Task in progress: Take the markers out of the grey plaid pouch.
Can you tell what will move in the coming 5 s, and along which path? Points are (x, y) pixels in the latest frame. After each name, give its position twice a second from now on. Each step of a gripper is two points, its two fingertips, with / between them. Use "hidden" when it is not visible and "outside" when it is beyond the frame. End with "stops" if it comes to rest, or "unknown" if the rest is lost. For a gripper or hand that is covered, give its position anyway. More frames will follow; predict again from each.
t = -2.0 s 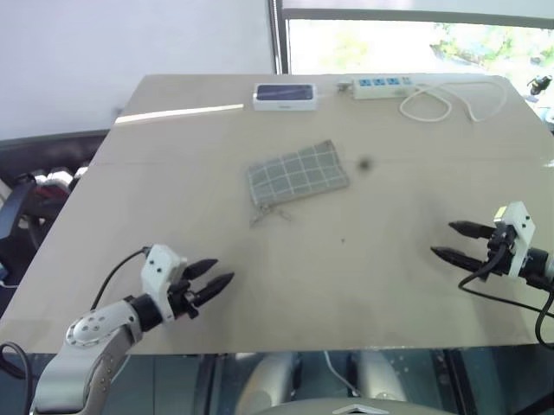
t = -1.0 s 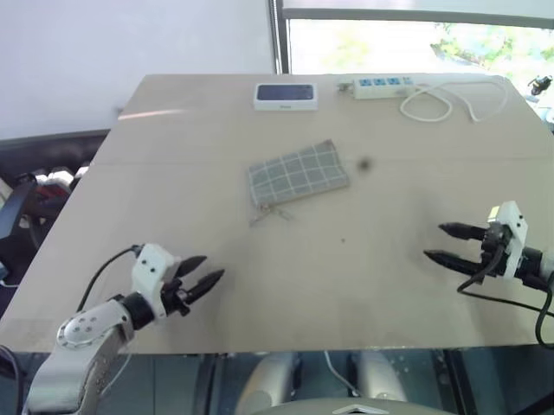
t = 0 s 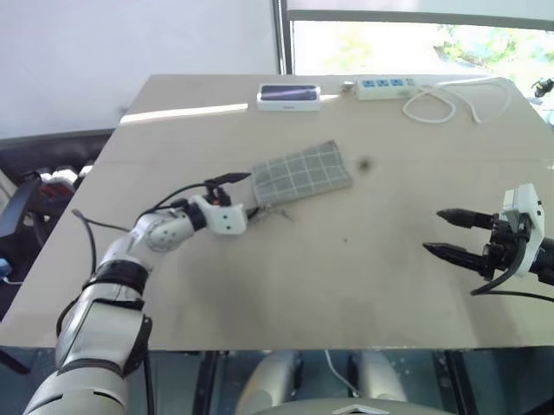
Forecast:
grey plaid pouch: (301, 175) (324, 178) (348, 183) (368, 188) (366, 188) (364, 186) (365, 186) (371, 193) (380, 205) (386, 214) (387, 210)
left gripper: (252, 174)/(261, 207) (288, 176)/(292, 201) (318, 184)/(318, 198) (341, 192)/(338, 195) (340, 191)/(338, 195) (332, 188)/(329, 192) (337, 188)/(335, 192) (347, 197)/(345, 202) (359, 214)/(358, 218) (370, 227)/(370, 232) (364, 224)/(364, 228)
right gripper: (435, 213)/(422, 245) (410, 212)/(396, 239) (377, 214)/(364, 235) (345, 220)/(343, 224) (365, 208)/(364, 212) (452, 212)/(450, 215) (398, 200)/(397, 204) (385, 202)/(383, 206) (383, 211)/(381, 217) (379, 218)/(377, 226) (374, 215)/(372, 224)

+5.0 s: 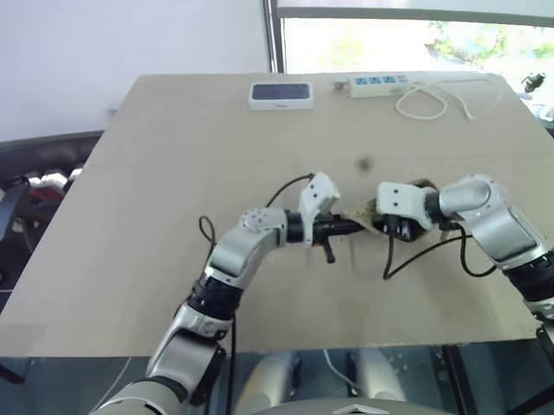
grey plaid pouch: (387, 210) (391, 201) (388, 199) (384, 197) (379, 195) (376, 192) (381, 191) (403, 178) (399, 181) (399, 188) (395, 192)
left gripper: (364, 224)/(364, 228) (362, 213)/(364, 217) (361, 209)/(363, 213) (360, 205)/(362, 209) (356, 202)/(357, 207) (355, 197)/(357, 202) (357, 199)/(360, 204) (355, 197)/(357, 202) (357, 201)/(359, 206) (366, 199)/(367, 203) (366, 194)/(367, 197)
right gripper: (374, 215)/(372, 224) (384, 207)/(381, 216) (379, 203)/(376, 211) (374, 199)/(370, 206) (368, 195)/(364, 202) (363, 191)/(360, 202) (368, 195)/(367, 207) (384, 192)/(380, 202) (382, 198)/(379, 207) (387, 203)/(385, 212) (390, 204)/(388, 212)

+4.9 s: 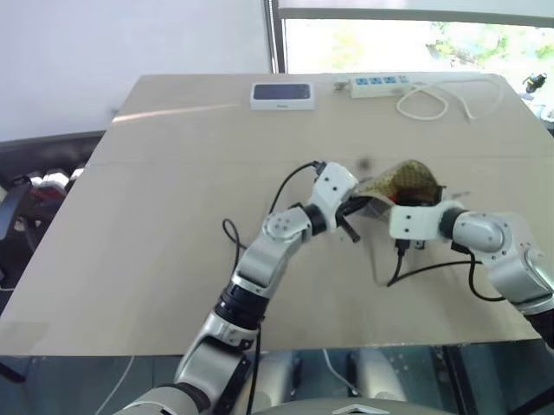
grey plaid pouch: (399, 192) (381, 194) (377, 195) (370, 182) (352, 180) (333, 178) (323, 179) (333, 187) (348, 195) (353, 197) (356, 198)
green highlighter marker: hidden (400, 195) (403, 184) (424, 138) (443, 172) (462, 206) (453, 217) hidden hidden hidden hidden
black marker with red cap: (403, 201) hidden hidden hidden hidden (327, 174) (321, 176) (334, 184) hidden hidden hidden
left gripper: (371, 197)/(372, 201) (343, 182)/(345, 185) (333, 182)/(336, 185) (325, 178)/(327, 182) (308, 179)/(311, 182) (292, 180)/(294, 183) (282, 186)/(285, 190) (294, 194)/(296, 197) (310, 196)/(313, 200) (316, 196)/(319, 200) (320, 196)/(322, 200)
right gripper: (390, 207)/(388, 215) (392, 191)/(389, 199) (407, 184)/(403, 198) (424, 152)/(409, 156) (443, 182)/(433, 187) (462, 211)/(456, 218) (448, 200)/(434, 201) (381, 177)/(376, 181) (357, 180)/(354, 186) (353, 185)/(351, 190) (351, 188)/(349, 193)

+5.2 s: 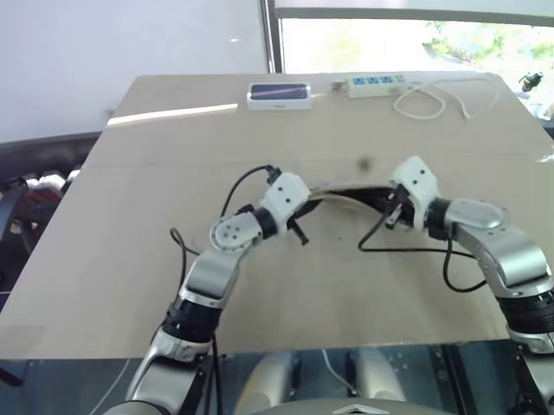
grey plaid pouch: (357, 199) (368, 211) (389, 230) (379, 231) (372, 227) (369, 210) (366, 199) (352, 178) (329, 169) (294, 171) (282, 176)
black marker with red cap: hidden hidden hidden hidden hidden hidden hidden (388, 206) (407, 222) (442, 213) (442, 214)
left gripper: (321, 196)/(324, 200) (336, 218)/(338, 222) (355, 235)/(356, 239) (352, 238)/(353, 242) (341, 225)/(343, 229) (333, 223)/(335, 227) (332, 218)/(333, 222) (323, 199)/(325, 203) (299, 178)/(301, 182) (264, 185)/(267, 190) (242, 195)/(253, 207)
right gripper: (350, 189)/(348, 195) (352, 204)/(350, 213) (371, 224)/(370, 235) (366, 227)/(364, 237) (357, 217)/(356, 224) (360, 212)/(358, 218) (366, 205)/(363, 211) (387, 198)/(384, 204) (409, 221)/(406, 228) (441, 207)/(433, 217) (442, 201)/(416, 227)

